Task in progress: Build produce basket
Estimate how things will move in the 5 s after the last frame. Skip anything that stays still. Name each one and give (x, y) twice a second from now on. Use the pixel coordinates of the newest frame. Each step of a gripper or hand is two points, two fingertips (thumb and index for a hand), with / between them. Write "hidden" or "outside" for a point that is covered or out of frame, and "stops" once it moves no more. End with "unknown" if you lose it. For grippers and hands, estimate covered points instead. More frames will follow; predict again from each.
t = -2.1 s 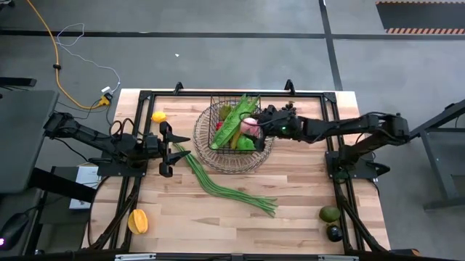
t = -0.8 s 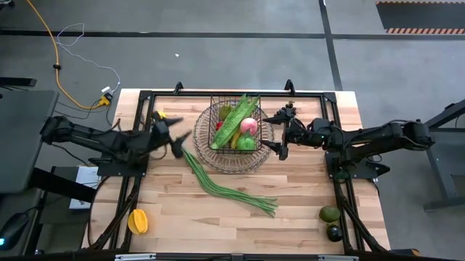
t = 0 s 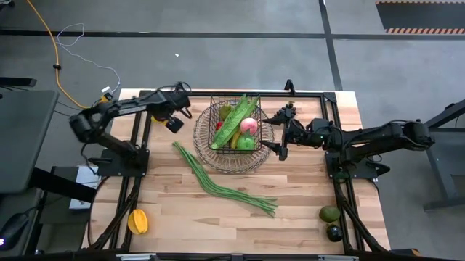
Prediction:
yellow lemon: (158, 117) (158, 116) (158, 116) (157, 115) (156, 113) hidden hidden (211, 112) (219, 102) stops
robot's left gripper: (156, 112)/(166, 121) (155, 114)/(164, 124) (154, 110)/(161, 119) (157, 110)/(162, 117) (158, 112)/(159, 114) (161, 107)/(162, 107) (201, 107)/(202, 108) (206, 113)/(206, 114) (216, 104)/(216, 104) (213, 100)/(216, 102) (216, 99)/(223, 108)

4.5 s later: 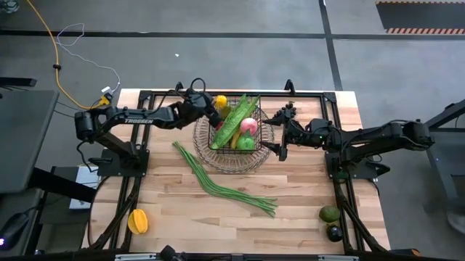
bundle of long green beans: (222, 188) (222, 188) (222, 188) (222, 188) (222, 188) (222, 188) (222, 188) (222, 188) (223, 188) (227, 190) (230, 194)
robot's left gripper: (213, 99)/(215, 102) (216, 98)/(222, 107) (205, 127)/(205, 139) (198, 130)/(199, 142) (190, 143)/(191, 155) (187, 149)/(187, 160) (185, 148)/(182, 158) (184, 148)/(180, 156) (184, 150)/(181, 154) (185, 153)/(184, 154) (188, 157)/(188, 158)
robot's right gripper: (259, 141)/(262, 122) (259, 141)/(262, 122) (259, 141)/(262, 122) (259, 141)/(262, 122) (259, 141)/(262, 122) (259, 141)/(262, 122) (259, 141)/(262, 122) (259, 141)/(262, 122) (259, 141)/(262, 122) (259, 141)/(262, 122) (263, 157)/(259, 139)

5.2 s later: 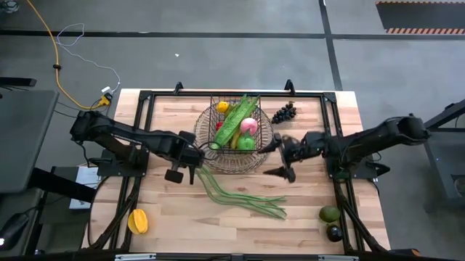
bundle of long green beans: (231, 195) (231, 195) (230, 194) (230, 194) (229, 193) (231, 186) (233, 178) (232, 168) (228, 152) (227, 138) (230, 131)
human hand: outside outside outside outside outside outside outside outside outside (191, 250)/(181, 250) (194, 235)/(184, 236)
robot's left gripper: (186, 159)/(186, 159) (185, 160)/(184, 160) (185, 160)/(184, 160) (184, 160)/(184, 160) (180, 158)/(180, 159) (180, 158)/(180, 159) (185, 154)/(185, 154) (197, 136)/(197, 137) (222, 101)/(222, 101) (235, 94)/(235, 95) (227, 87)/(227, 87)
robot's right gripper: (263, 172)/(257, 154) (251, 198)/(249, 181) (252, 209)/(255, 191) (251, 210)/(255, 192) (264, 210)/(266, 198) (267, 206)/(268, 202) (278, 192)/(278, 191) (275, 169)/(275, 169) (258, 165)/(258, 165) (252, 139)/(252, 139) (253, 133)/(253, 133)

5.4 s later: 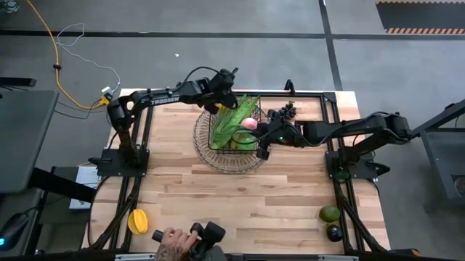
human hand: (195, 232)/(186, 233) (198, 234)/(188, 235) (198, 231)/(185, 234) (196, 231)/(184, 235) (195, 231)/(182, 236) (195, 233)/(181, 239) (196, 234)/(181, 243) (194, 236)/(179, 246) outside outside outside
robot's left gripper: (226, 90)/(226, 90) (228, 93)/(228, 94) (229, 92)/(227, 95) (228, 91)/(227, 94) (226, 89)/(225, 92) (223, 82)/(219, 92) (224, 87)/(217, 98) (218, 86)/(212, 97) (220, 91)/(220, 105) (220, 114)/(219, 127) (198, 126)/(197, 140)
robot's right gripper: (250, 132)/(250, 132) (241, 141)/(241, 141) (242, 138)/(243, 134) (246, 138)/(248, 124) (255, 136)/(256, 122) (256, 135)/(258, 121) (256, 135)/(258, 120) (256, 135)/(258, 120) (264, 134)/(267, 119) (269, 141)/(272, 125) (258, 146)/(261, 130)

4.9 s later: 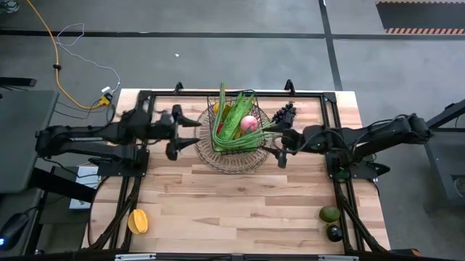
robot's right gripper: (260, 146)/(263, 130) (258, 148)/(261, 132) (269, 164)/(272, 151) (312, 212)/(318, 199) (325, 219)/(331, 206) (330, 217)/(336, 204) (331, 215)/(335, 205) (320, 210)/(322, 205) (318, 201)/(321, 196) (320, 211)/(332, 196) (323, 222)/(335, 207)

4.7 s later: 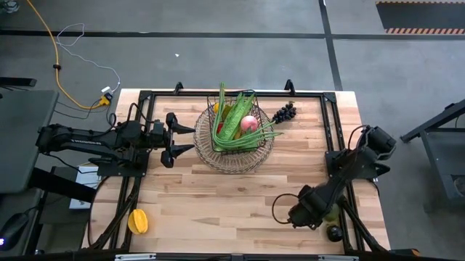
green avocado: (331, 213) (331, 211) (328, 209) hidden hidden hidden hidden hidden hidden (237, 155) (234, 123)
robot's right gripper: (322, 217)/(334, 201) (326, 221)/(338, 206) (329, 217)/(339, 202) (323, 214)/(333, 199) (321, 219)/(331, 203) (306, 208)/(322, 199) (303, 202)/(320, 196) (300, 199)/(316, 195) (288, 210)/(296, 201) (232, 166)/(233, 152) (227, 130)/(228, 116)

